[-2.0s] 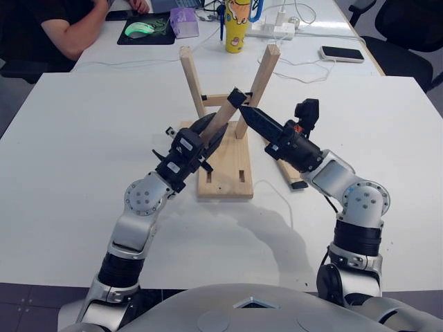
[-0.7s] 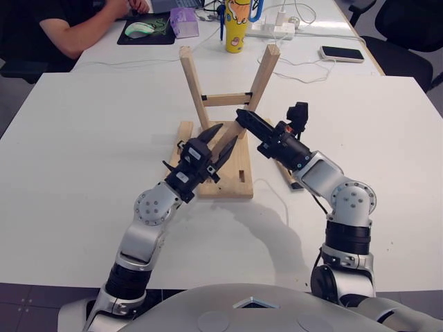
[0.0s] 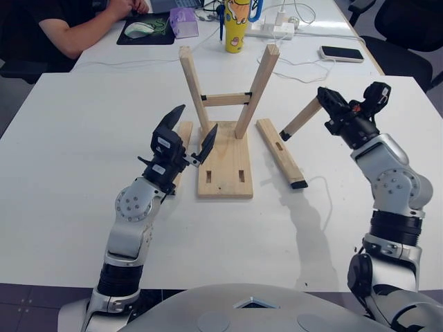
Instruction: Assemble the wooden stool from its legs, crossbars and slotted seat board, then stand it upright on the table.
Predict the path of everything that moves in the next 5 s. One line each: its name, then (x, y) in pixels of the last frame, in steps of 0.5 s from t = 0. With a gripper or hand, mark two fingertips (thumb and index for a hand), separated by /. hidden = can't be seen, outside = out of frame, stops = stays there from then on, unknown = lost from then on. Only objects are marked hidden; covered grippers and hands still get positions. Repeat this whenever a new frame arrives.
short wooden crossbar with taped ends: (303, 117) (297, 127) (295, 128) stops
left gripper: (185, 104)/(217, 123) (187, 107)/(218, 127) (186, 107)/(218, 126) (186, 107)/(218, 125) (186, 106)/(218, 124) (187, 107)/(219, 125) (189, 108)/(221, 126) (190, 110)/(221, 127) stops
right gripper: (317, 95)/(320, 87) (310, 107)/(313, 100) (304, 106)/(310, 103) (301, 107)/(310, 106) (298, 109)/(308, 108) (295, 108)/(304, 107) (296, 104)/(306, 103) (310, 65)/(320, 65) (319, 29)/(329, 30) (318, 27)/(329, 29) (331, 16)/(342, 17)

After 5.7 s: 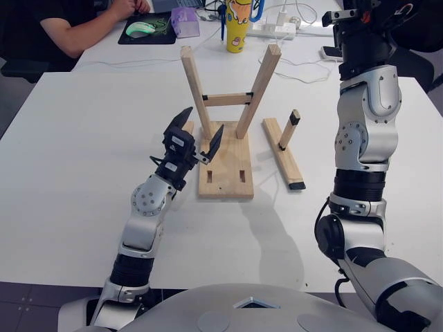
short wooden crossbar with taped ends: (289, 129) (290, 130) (290, 130) (289, 130) (289, 130) (288, 130) (291, 131) (311, 137) (317, 125) (306, 114) (296, 122)
slotted wooden leg: (284, 154) (284, 154) (284, 154) (284, 153) (283, 153) (283, 153) (285, 154) (298, 161) (289, 160) (269, 152) (262, 162)
left gripper: (193, 107)/(224, 124) (189, 106)/(220, 122) (185, 106)/(217, 122) (183, 107)/(214, 122) (177, 109)/(209, 122) (177, 111)/(208, 125) (174, 112)/(205, 125) (174, 120)/(203, 130) (197, 138)/(215, 141) (224, 143)/(232, 146) (232, 141)/(236, 144)
right gripper: (348, 1)/(360, 1) (311, 49)/(320, 50) (316, 65)/(324, 66) (354, 63)/(364, 63) (288, 156)/(303, 151) (273, 164)/(293, 160) (279, 165)/(296, 160) (299, 174)/(315, 166) (298, 177)/(309, 164) (284, 175)/(291, 161) (280, 185)/(283, 169)

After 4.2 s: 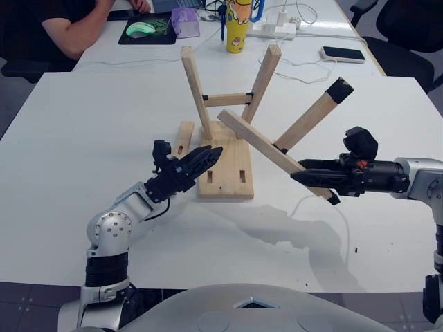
short wooden crossbar with taped ends: (312, 117) (302, 113) (292, 128) (291, 131) (236, 111) (181, 91) (179, 76) (211, 106) (222, 119) (228, 125) (228, 126)
slotted wooden leg: (278, 155) (264, 151) (260, 169) (260, 174) (202, 149) (143, 125) (139, 109) (172, 126) (184, 133) (189, 135) (189, 135)
wooden stool seat with two legs and crossbar: (227, 130) (227, 130) (227, 130) (227, 130) (227, 130) (227, 130) (226, 126) (225, 121) stops
left gripper: (211, 146)/(223, 147) (233, 142)/(238, 145) (230, 140)/(235, 144) (232, 146)/(236, 150) (178, 124)/(182, 128) (124, 101)/(128, 106) (122, 84)/(128, 91) (162, 103)/(169, 114) (178, 110)/(185, 124) (187, 114)/(192, 128) (187, 113)/(193, 129)
right gripper: (290, 176)/(298, 162) (280, 175)/(286, 160) (279, 191)/(282, 174) (280, 195)/(282, 178) (264, 192)/(269, 170) (247, 189)/(256, 161) (242, 191)/(247, 163) (240, 168)/(253, 144) (239, 161)/(250, 148) (238, 160)/(244, 160) (237, 160)/(242, 162)

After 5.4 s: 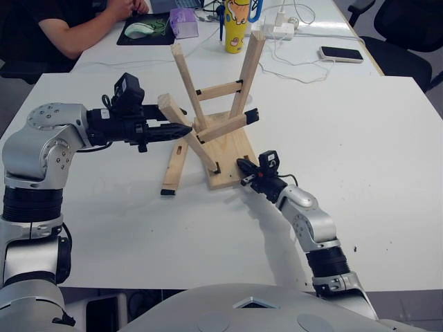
short wooden crossbar with taped ends: (227, 127) (230, 130) (236, 137) (240, 142) (243, 142) stops
slotted wooden leg: (188, 133) (191, 135) (197, 141) (203, 144) (207, 143) (208, 138) stops
left gripper: (187, 112)/(192, 128) (191, 115)/(196, 132) (199, 121)/(205, 140) (207, 127)/(211, 145) (211, 127)/(215, 145) (199, 112)/(207, 129) (157, 67)/(174, 83) (191, 57)/(205, 65) (225, 48)/(236, 47) (160, 102)/(171, 100) (161, 147)/(177, 142)
right gripper: (237, 160)/(242, 162) (234, 160)/(239, 162) (232, 163)/(237, 164) (231, 165)/(236, 166) (230, 166)/(235, 168) (229, 164)/(234, 166) (227, 159)/(232, 161) stops
hand on the left: (133, 7)/(135, 2) (132, 7)/(134, 2) (134, 10)/(135, 4) (137, 14)/(137, 9) (139, 19)/(139, 13) (140, 17)/(140, 12) (139, 12)/(140, 6) (138, 15)/(138, 9) stops
hand on the right: (135, 9)/(141, 12) (135, 9)/(141, 14) (137, 12)/(142, 17) (140, 17)/(144, 22) (142, 20)/(147, 26) (142, 19)/(147, 24) (142, 14)/(147, 19) (141, 17)/(146, 22) stops

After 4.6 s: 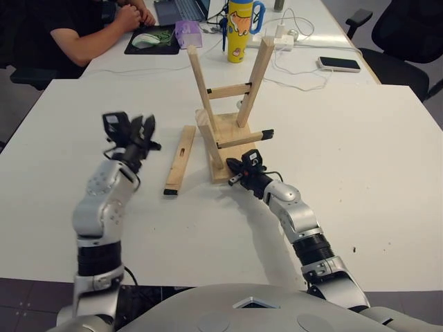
short wooden crossbar with taped ends: (245, 139) (244, 139) (243, 139) (243, 139) (243, 139) (243, 139) (238, 135) (232, 129) (229, 127) stops
slotted wooden leg: (209, 140) (208, 140) (208, 140) (208, 140) (208, 140) (207, 139) (202, 133) (195, 125) (192, 122) stops
slotted wooden leg: (179, 159) (179, 159) (178, 159) (176, 160) (176, 160) (166, 156) (142, 123) (110, 68) (181, 60) (281, 92) (252, 128)
wooden stool seat with two legs and crossbar: (231, 120) (230, 120) (230, 120) (230, 120) (230, 120) (229, 119) (228, 114) (227, 108) stops
left gripper: (143, 116)/(153, 115) (166, 155)/(183, 149) (167, 158)/(184, 154) (168, 162)/(185, 159) (166, 167)/(183, 165) (157, 167)/(172, 164) (134, 138)/(151, 135) (102, 91)/(125, 86) (143, 91)/(167, 100) (213, 125)/(233, 152) (209, 152)/(222, 175)
right gripper: (226, 159)/(231, 161) (225, 160)/(230, 162) (225, 160)/(230, 162) (225, 160)/(230, 162) (225, 160)/(230, 162) (234, 174)/(238, 174) (220, 178)/(224, 176) (201, 175)/(204, 173) (240, 139)/(238, 141) (295, 99)/(286, 102) (288, 117)/(284, 109)
hand on the left: (140, 17)/(140, 11) (138, 18)/(138, 12) (137, 18)/(137, 12) (137, 18)/(137, 12) (138, 18)/(138, 12) (136, 15)/(136, 10) (134, 10)/(135, 5) (135, 7)/(137, 2) stops
hand on the right: (143, 19)/(147, 24) (141, 20)/(145, 26) (140, 20)/(145, 26) (140, 20)/(145, 26) (140, 20)/(145, 26) (139, 17)/(144, 23) (137, 12)/(142, 17) (137, 9)/(142, 13) stops

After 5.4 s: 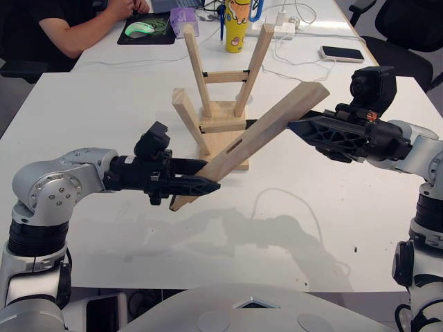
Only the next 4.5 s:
short wooden crossbar with taped ends: (228, 127) (228, 127) (228, 127) (228, 127) (228, 127) (224, 127) (217, 127) (210, 127) stops
slotted wooden leg: (191, 122) (191, 122) (191, 122) (191, 122) (191, 122) (187, 121) (179, 119) (172, 117) stops
slotted wooden leg: (250, 144) (249, 150) (248, 157) (265, 157) (313, 138) (335, 122) (329, 114) (293, 117) (263, 120) (253, 120)
left gripper: (209, 163)/(221, 186) (210, 167)/(221, 191) (211, 172)/(221, 196) (212, 159)/(220, 182) (220, 153)/(228, 178) (222, 154)/(228, 178) (213, 152)/(218, 174) (207, 152)/(211, 173) stops
right gripper: (288, 125)/(293, 111) (279, 132)/(278, 119) (271, 139)/(262, 127) (282, 139)/(277, 130) (326, 125)/(327, 116) (348, 110)/(351, 101) (343, 102)/(346, 94) (303, 107)/(307, 97) (269, 112)/(273, 100) (255, 116)/(259, 101)

